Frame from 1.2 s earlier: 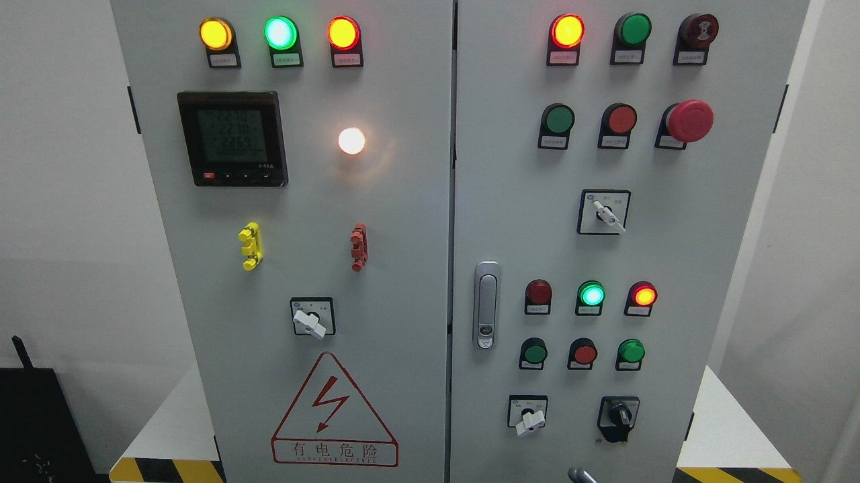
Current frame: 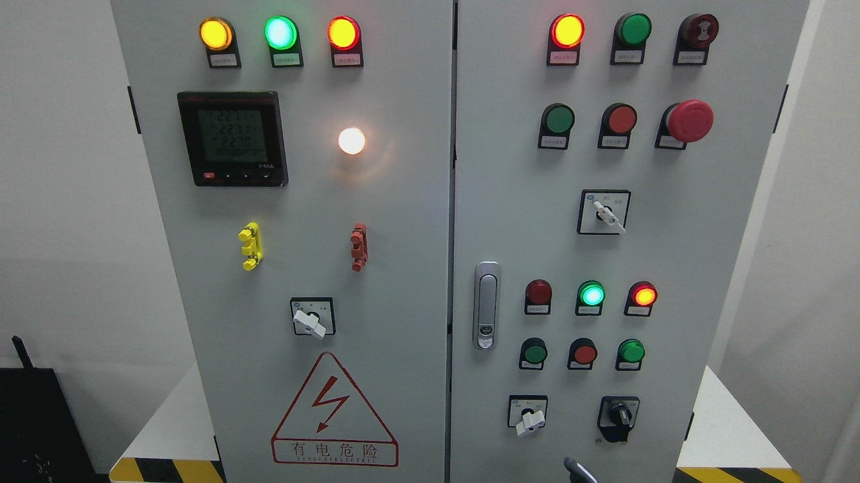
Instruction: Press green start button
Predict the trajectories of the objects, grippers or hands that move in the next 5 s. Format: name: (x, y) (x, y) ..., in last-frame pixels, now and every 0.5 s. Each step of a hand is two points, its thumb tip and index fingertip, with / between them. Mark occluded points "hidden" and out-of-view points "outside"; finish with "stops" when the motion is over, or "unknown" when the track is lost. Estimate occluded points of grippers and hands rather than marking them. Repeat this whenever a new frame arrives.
gray robot hand: (554, 482)/(566, 462) (550, 482)/(566, 443) (547, 482)/(563, 421) (545, 469)/(564, 403) (544, 455)/(565, 384) (539, 444)/(562, 372) (533, 435)/(555, 364) (524, 432)/(543, 362) (519, 428)/(535, 358) stops

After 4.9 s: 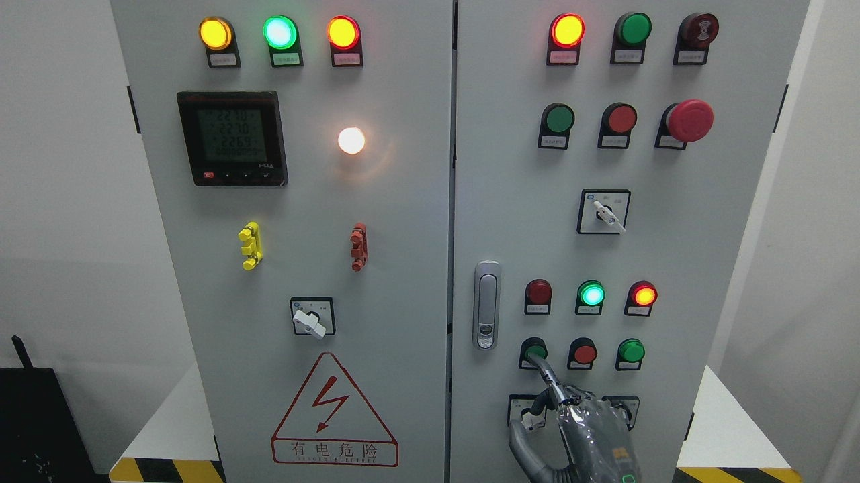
gray robot hand: (516, 424)/(532, 354) (517, 420)/(532, 353) (519, 419)/(533, 352) (516, 420)/(533, 353) (523, 426)/(537, 359) (535, 431)/(549, 366) (548, 436)/(562, 372) (567, 452)/(583, 392) (574, 472)/(587, 412) (576, 481)/(570, 419) (577, 482)/(567, 419)

